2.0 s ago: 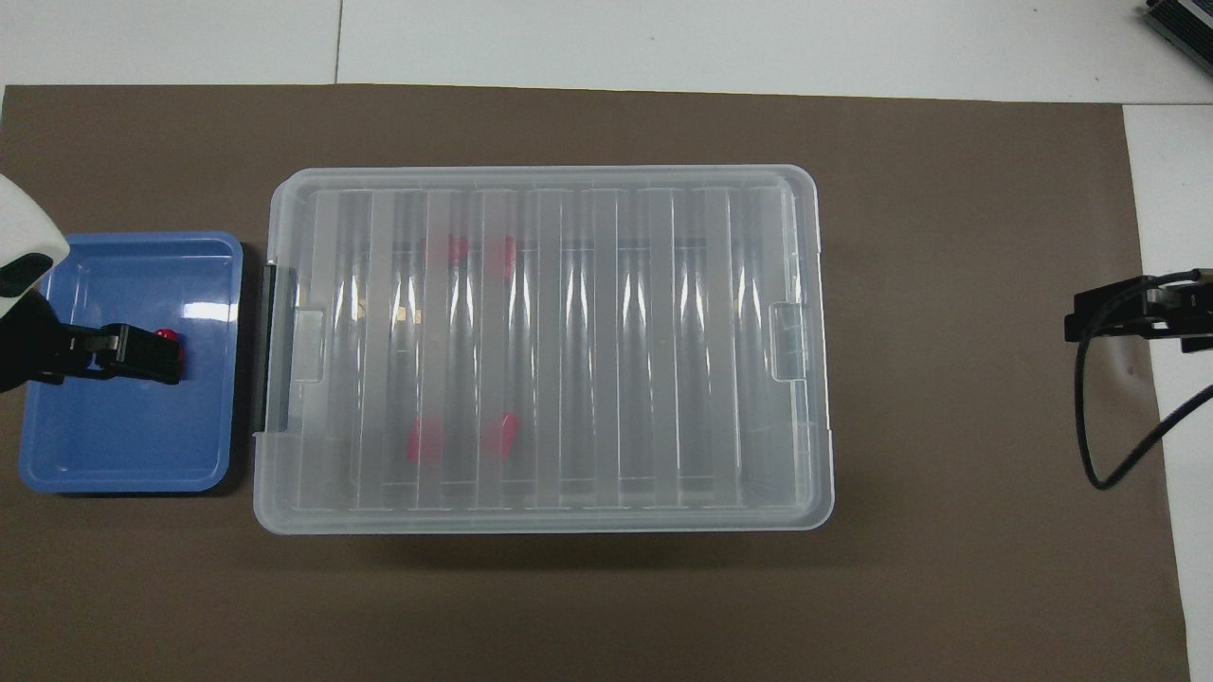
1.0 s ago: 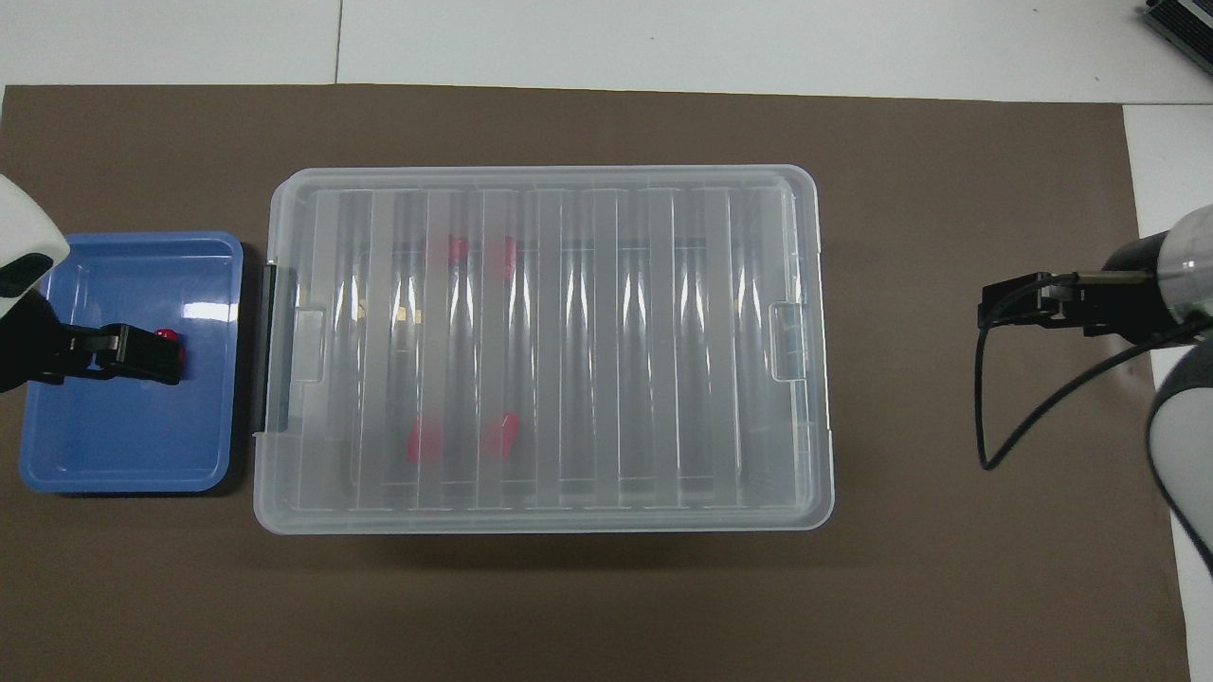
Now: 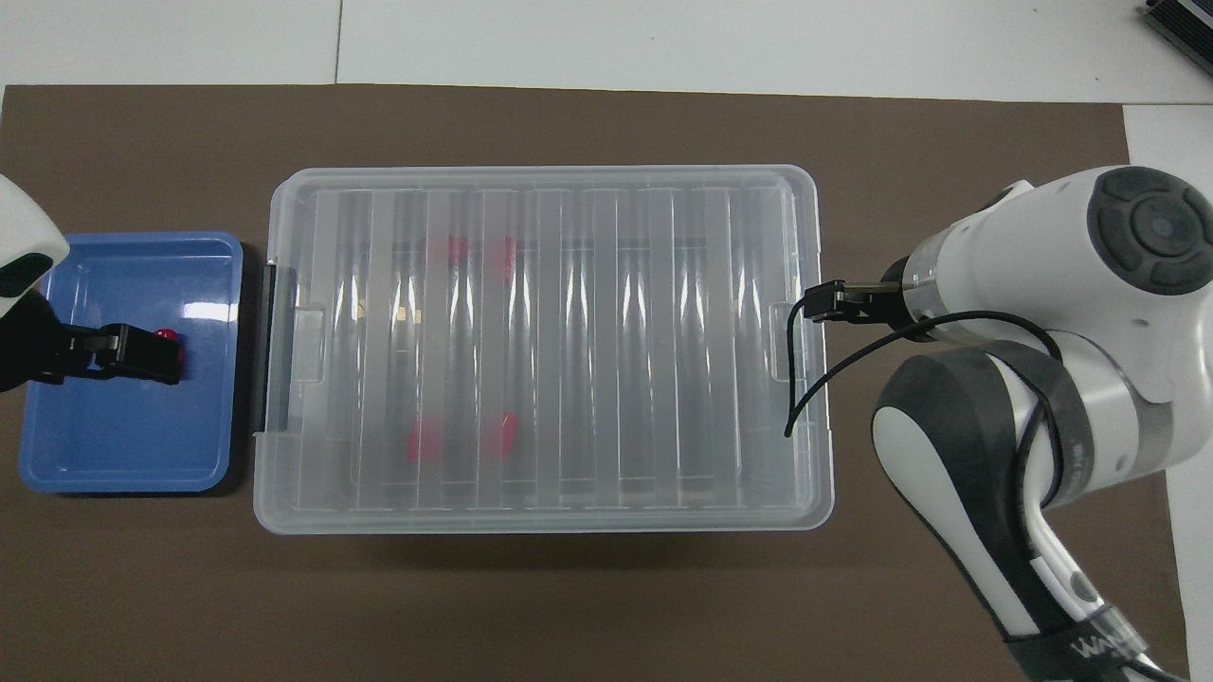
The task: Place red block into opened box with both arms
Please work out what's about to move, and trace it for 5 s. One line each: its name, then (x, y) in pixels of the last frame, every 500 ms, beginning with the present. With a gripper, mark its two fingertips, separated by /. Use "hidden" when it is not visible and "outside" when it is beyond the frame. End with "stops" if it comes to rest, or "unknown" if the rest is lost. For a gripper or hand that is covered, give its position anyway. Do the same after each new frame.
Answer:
clear ribbed plastic lid: (544, 349) (544, 349) (561, 347) (622, 345) (677, 345) (729, 343) (747, 343) (762, 343) stops
robot's left gripper: (168, 369)/(58, 370) (167, 369)/(58, 372) (166, 369)/(57, 372) (160, 370)/(50, 373) (81, 354)/outside (87, 346)/outside (109, 339)/(23, 337) (157, 338)/(82, 343) (172, 336)/(101, 342) (178, 342)/(109, 348) (182, 351)/(120, 357)
robot's right gripper: (892, 315)/(813, 310) (871, 325)/(793, 322) (894, 320)/(817, 314) (954, 309)/(877, 305) (1001, 308)/(925, 300) (1057, 308)/(980, 302) (1079, 309)/(1002, 303) (1087, 309)/(1010, 304) (1088, 320)/(1003, 315) (1130, 332)/(1032, 323) (1197, 324)/(1090, 311)

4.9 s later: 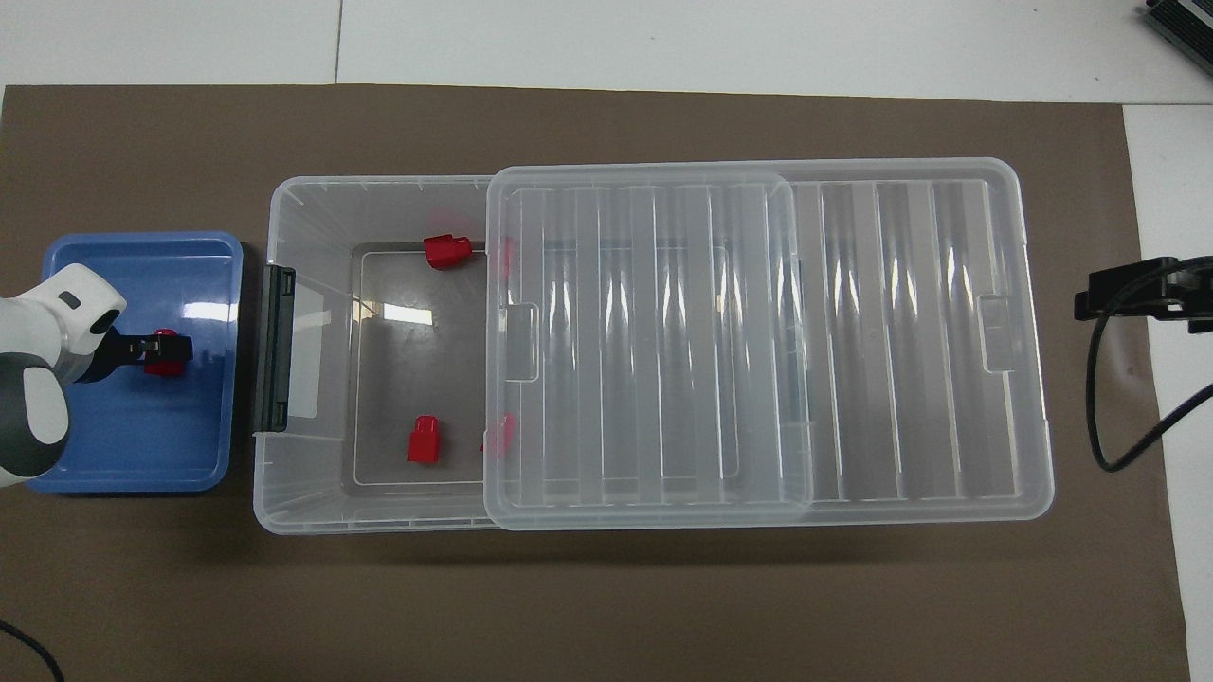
small red block: (165, 352) (162, 352) (159, 350) (129, 317) (154, 304) (279, 302) (365, 306) (384, 314) (401, 329) (414, 331) (417, 330)
robot's left gripper: (183, 350)/(116, 357) (172, 353)/(147, 355) (168, 347)/(143, 349) (145, 315)/(117, 317) (172, 291)/(139, 298) (278, 289)/(246, 297) (389, 300)/(361, 308) (402, 315)/(376, 322) (413, 325)/(388, 331) (430, 328)/(406, 334) (425, 321)/(402, 327)
robot's right gripper: (1193, 320)/(1086, 308) (1210, 337)/(1103, 321) (1208, 337)/(1101, 321) outside/(1109, 322) stops

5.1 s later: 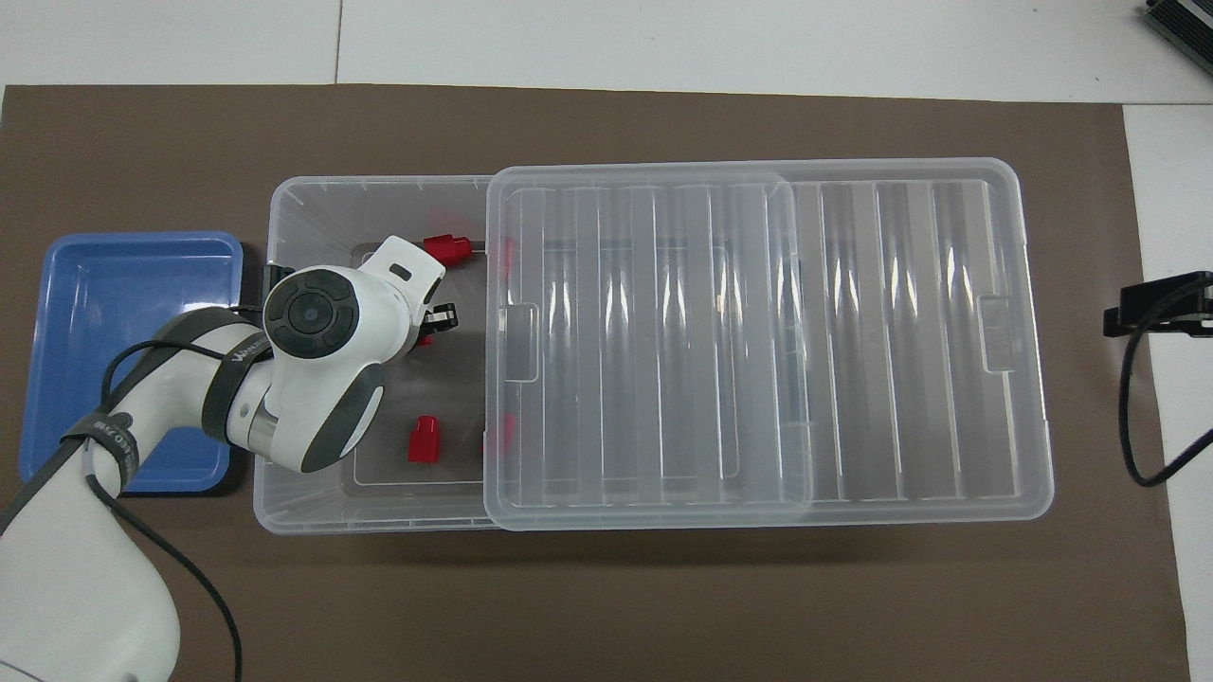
robot's left gripper: (425, 321)/(402, 327) (427, 323)/(404, 329) (441, 319)/(378, 334) (438, 320)/(373, 335) (423, 319)/(352, 334) (396, 328)/(315, 345) (216, 333)/(115, 342) (122, 341)/(18, 345) (119, 346)/(15, 344) (158, 356)/(59, 348) (169, 358)/(65, 347)
robot's right gripper: outside/(1114, 323) outside/(1114, 323) outside/(1116, 332) outside/(1118, 332) outside/(1119, 329) outside/(1116, 318) (1192, 320)/(1099, 303) (1135, 311)/(1096, 305) (1084, 291)/(1083, 291) (1039, 282)/(1039, 282) (989, 281)/(988, 281)

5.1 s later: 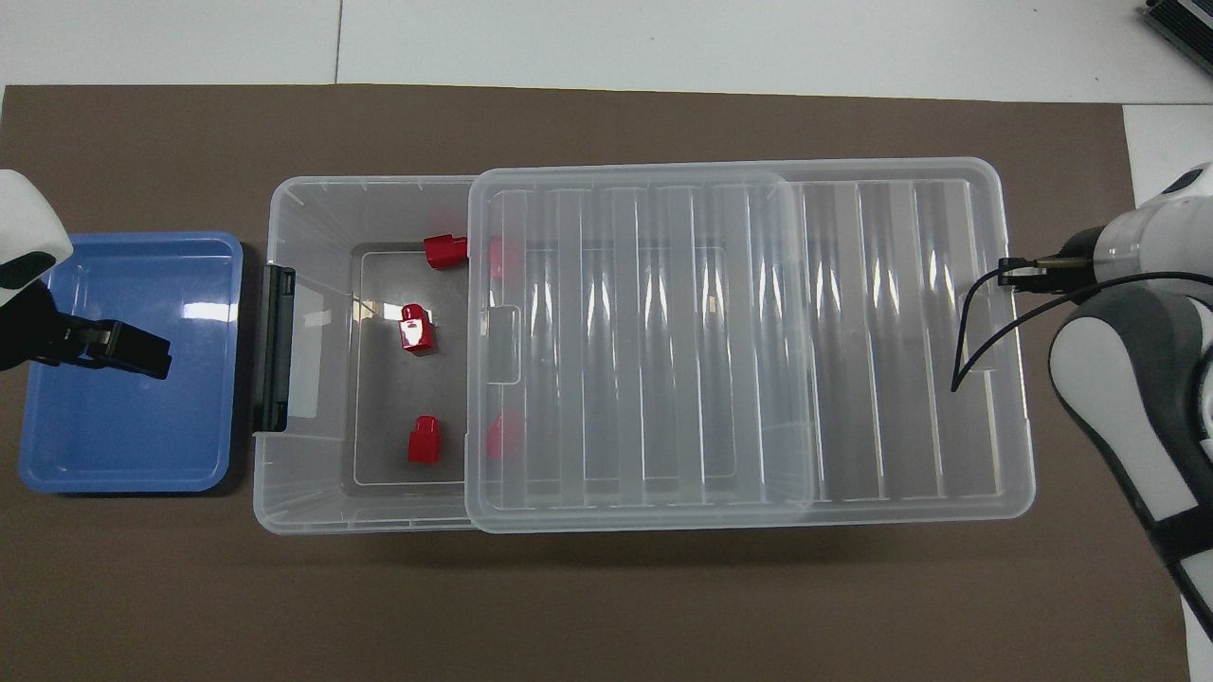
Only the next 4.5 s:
clear ribbed plastic lid: (745, 345) (658, 347) (592, 349) (571, 349) (560, 349) (548, 349) stops
robot's left gripper: (179, 356)/(74, 346) (215, 356)/(110, 346) (207, 354)/(100, 345) (203, 354)/(96, 346) (139, 344)/(30, 345) stops
robot's right gripper: (980, 281)/(980, 281) (920, 284)/(920, 284) (869, 292)/(868, 292) (849, 296)/(848, 296) (832, 300)/(832, 300) (836, 298)/(835, 298) (910, 287)/(904, 286) (1081, 289)/(1004, 268) (1160, 317)/(1055, 289) (1149, 339)/(1042, 314)

